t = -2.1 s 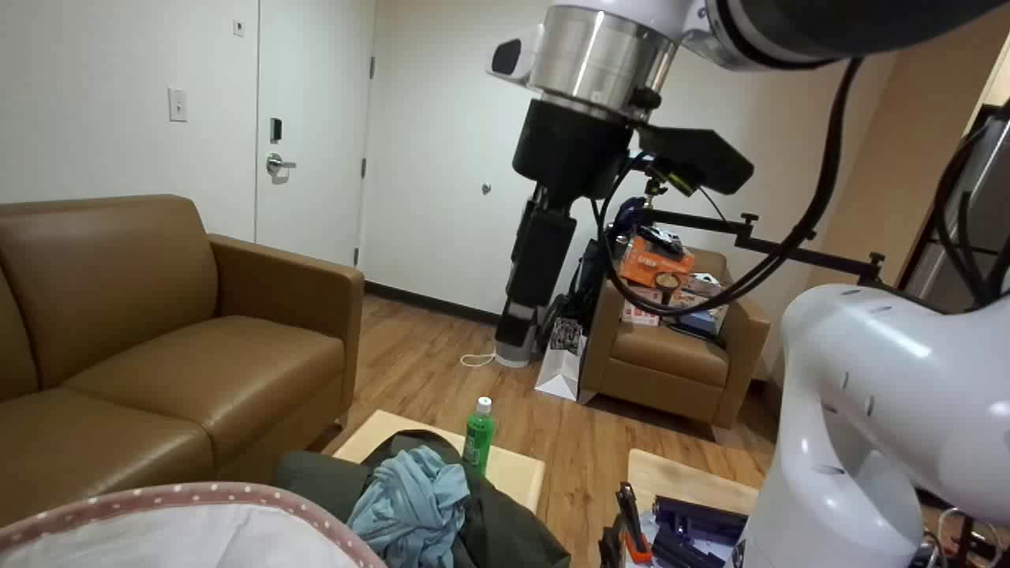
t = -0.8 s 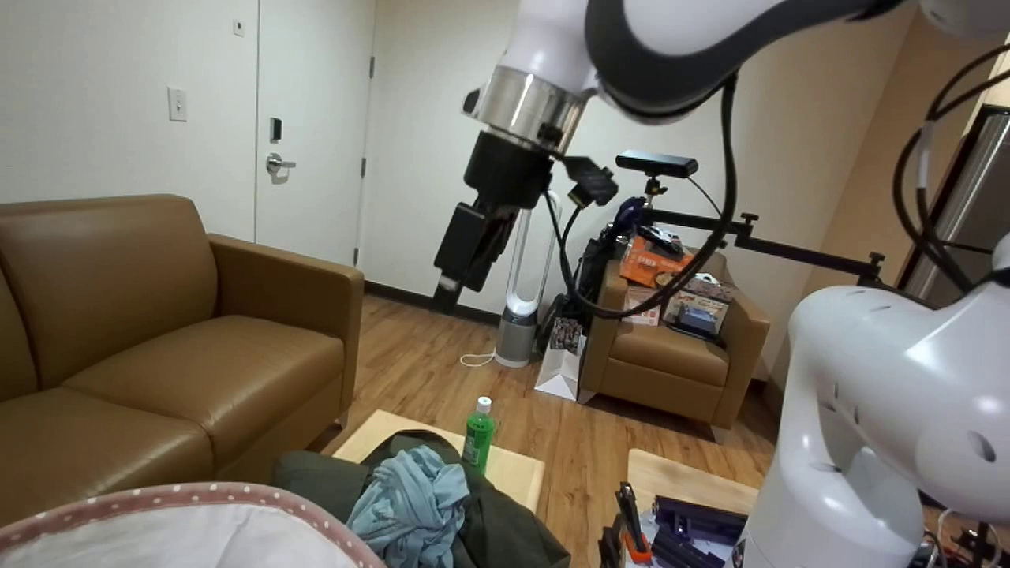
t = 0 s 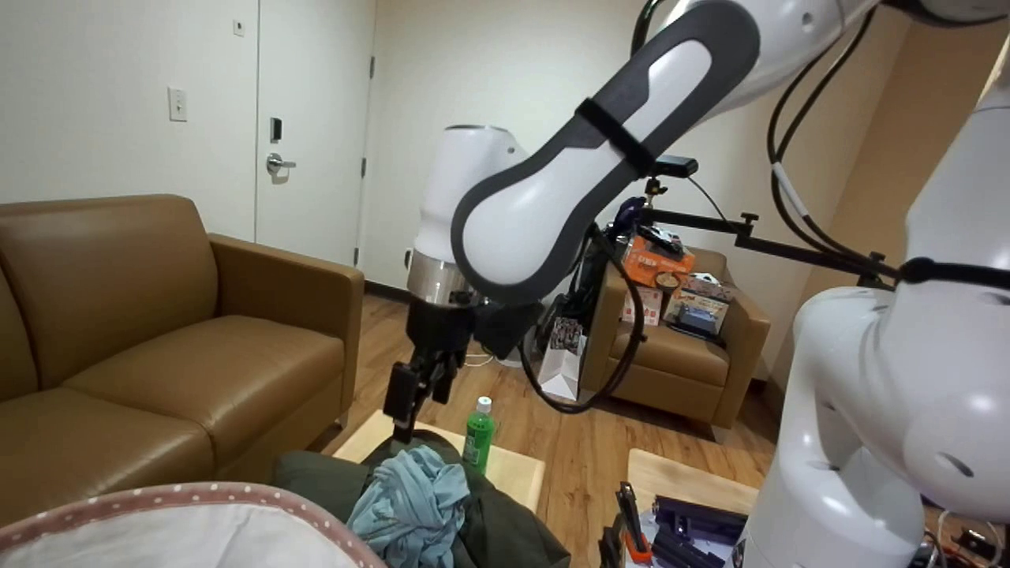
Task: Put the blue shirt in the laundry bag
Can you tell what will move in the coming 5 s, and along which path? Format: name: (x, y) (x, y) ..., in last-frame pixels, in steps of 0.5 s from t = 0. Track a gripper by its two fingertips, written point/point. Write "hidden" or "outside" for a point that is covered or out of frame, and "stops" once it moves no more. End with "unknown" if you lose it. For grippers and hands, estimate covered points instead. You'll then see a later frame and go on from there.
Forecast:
blue shirt: (410, 508) (410, 508) (410, 508) (410, 508) (410, 511) (403, 514) (418, 502) (406, 456) (390, 406) (374, 355) (317, 234)
gripper: (440, 403)/(405, 439) (442, 434)/(405, 474) (449, 449)/(409, 486) (440, 480)/(400, 518) (428, 489)/(401, 514) (403, 497)/(396, 503) (424, 457)/(421, 459) (429, 358)/(426, 360) (430, 351)/(427, 353) (404, 266)/(400, 268) (362, 72)/(357, 73)

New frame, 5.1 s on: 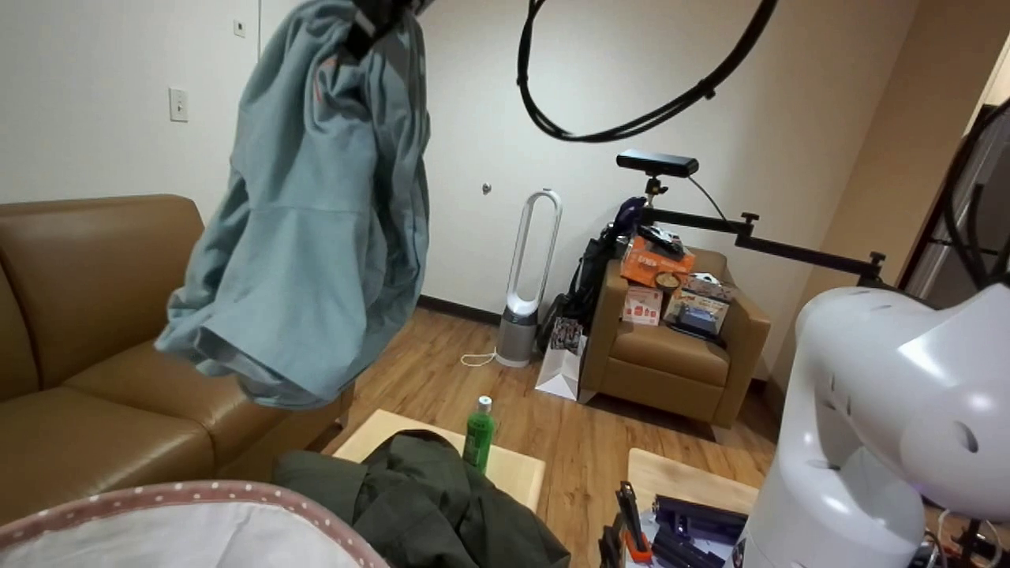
blue shirt: (309, 218) (326, 191) (223, 298) (120, 407) hidden hidden hidden hidden hidden hidden hidden
gripper: (361, 49)/(357, 50) (341, 22)/(336, 24) outside (48, 208)/(40, 216) (1, 430)/outside outside outside outside outside outside outside

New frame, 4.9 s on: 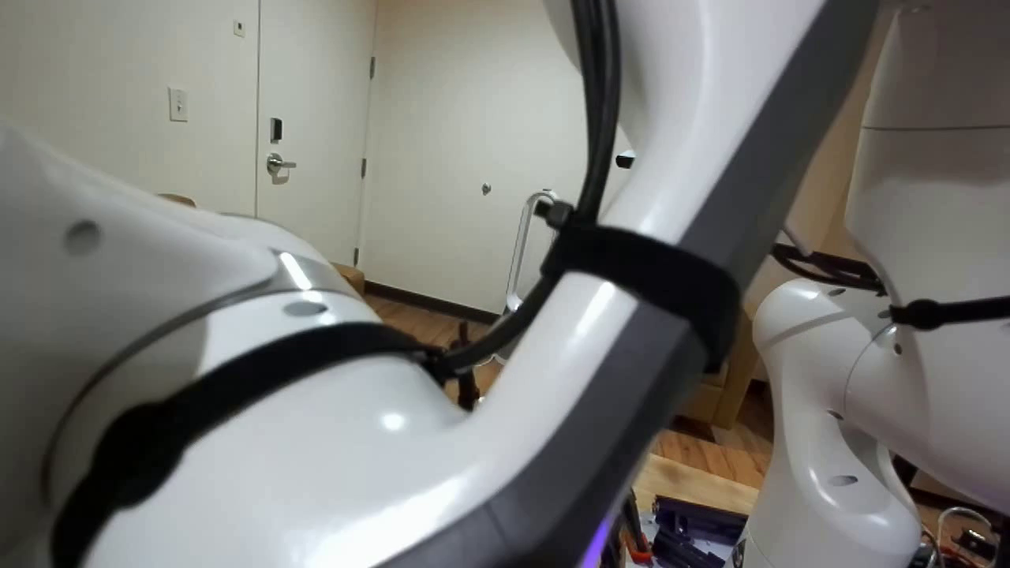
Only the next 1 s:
gripper: outside outside (115, 357)/outside

